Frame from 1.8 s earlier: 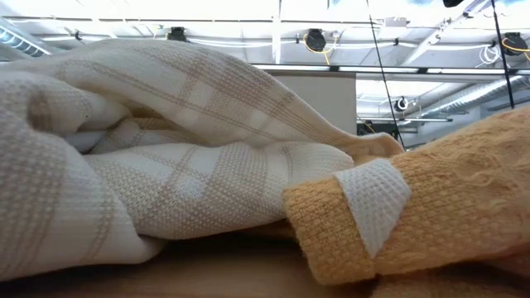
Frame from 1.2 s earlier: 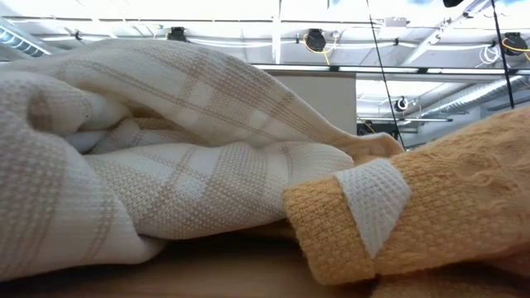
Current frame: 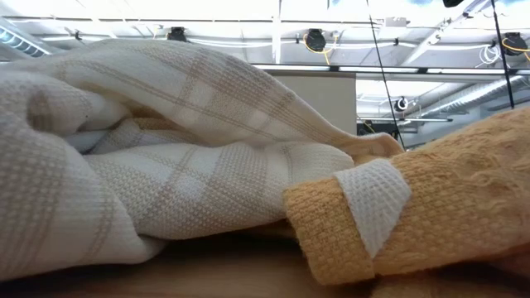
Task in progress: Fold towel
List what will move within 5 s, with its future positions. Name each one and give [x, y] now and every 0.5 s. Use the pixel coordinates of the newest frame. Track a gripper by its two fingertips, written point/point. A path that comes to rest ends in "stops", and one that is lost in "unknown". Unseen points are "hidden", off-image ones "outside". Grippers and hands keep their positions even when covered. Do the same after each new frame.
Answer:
robot's right gripper: outside outside outside outside outside outside [405, 2]/[405, 2] outside outside outside outside

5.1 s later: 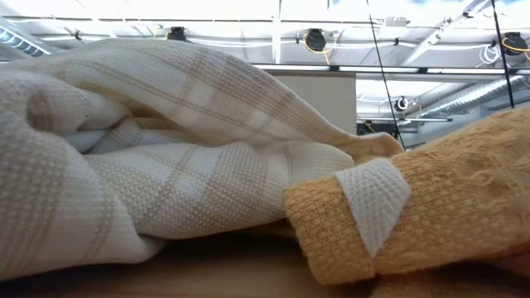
white plaid towel: [157, 157] [157, 157] [157, 157] [157, 157] [157, 156] [157, 156] [159, 149] [172, 126] [326, 159] [326, 164] [327, 156]
yellow towel: [431, 207] [431, 207] [431, 207] [431, 207] [431, 207] [431, 207] [430, 205] [430, 203] [467, 222] stops
robot's left gripper: outside outside outside outside [166, 52]/[165, 51] [171, 102]/[158, 96] [151, 48]/[104, 16] [164, 17]/outside [192, 46]/[154, 29] [232, 141]/[204, 153] [236, 160]/[222, 165]
robot's right gripper: outside [401, 15]/[389, 23] [388, 60]/[379, 66] [345, 42]/[337, 51] [315, 40]/[301, 49] [407, 84]/[371, 89] [353, 163]/[331, 154] [322, 45]/[321, 44] [384, 46]/[369, 49] [408, 111]/[389, 112] [397, 100]/[397, 100]

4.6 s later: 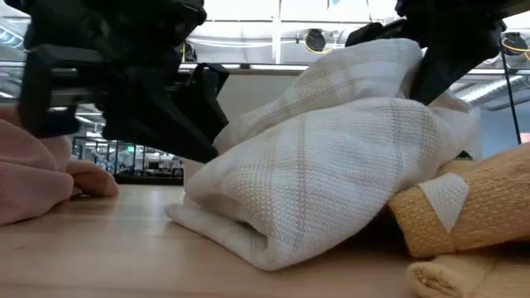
white plaid towel: [326, 164] [327, 154] [353, 114] [330, 129] [306, 140] [308, 137] [275, 114] [240, 97] [246, 106] [263, 118] [267, 123]
yellow towel: [467, 222] [466, 221] [474, 212] [470, 212] [467, 213] stops
robot's left gripper: [239, 146]/[214, 158] [236, 159]/[232, 161] [257, 42]/[257, 42] outside [211, 4]/[211, 4] [212, 7]/[212, 7] [214, 10]/[214, 10] outside outside outside outside
robot's right gripper: [406, 110]/[392, 111] [393, 92]/[392, 92] [408, 25]/[406, 25] [427, 55]/[407, 60] [387, 118]/[370, 118] [359, 125]/[351, 124] [341, 49]/[341, 49] outside outside outside outside

